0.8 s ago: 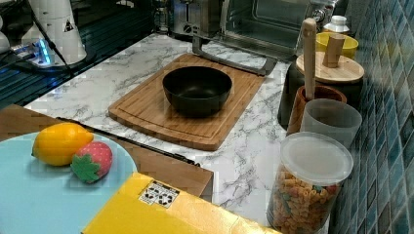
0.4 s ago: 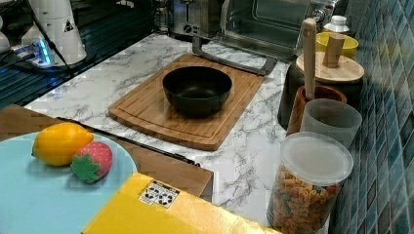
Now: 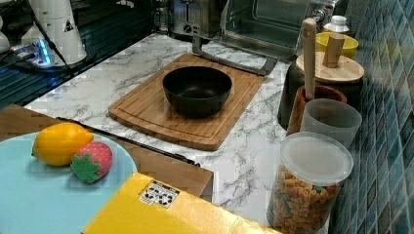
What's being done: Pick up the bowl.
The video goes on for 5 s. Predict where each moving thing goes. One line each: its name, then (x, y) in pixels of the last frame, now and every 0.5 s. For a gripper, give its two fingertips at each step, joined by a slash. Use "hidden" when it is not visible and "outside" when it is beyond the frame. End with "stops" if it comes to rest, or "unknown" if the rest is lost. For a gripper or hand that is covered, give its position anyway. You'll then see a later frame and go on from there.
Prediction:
black bowl: (197, 91) (197, 91) (197, 91) (197, 91) (197, 92) (196, 92) (192, 92) (193, 92) (197, 92) (199, 87) (206, 73)
black robot gripper: outside outside (158, 43)/(179, 42) (150, 59)/(172, 57) (148, 77)/(172, 75) (147, 93)/(170, 91) (152, 97)/(161, 96) (156, 98)/(161, 97) (162, 98)/(166, 96) (166, 81)/(170, 80) (174, 60)/(178, 59)

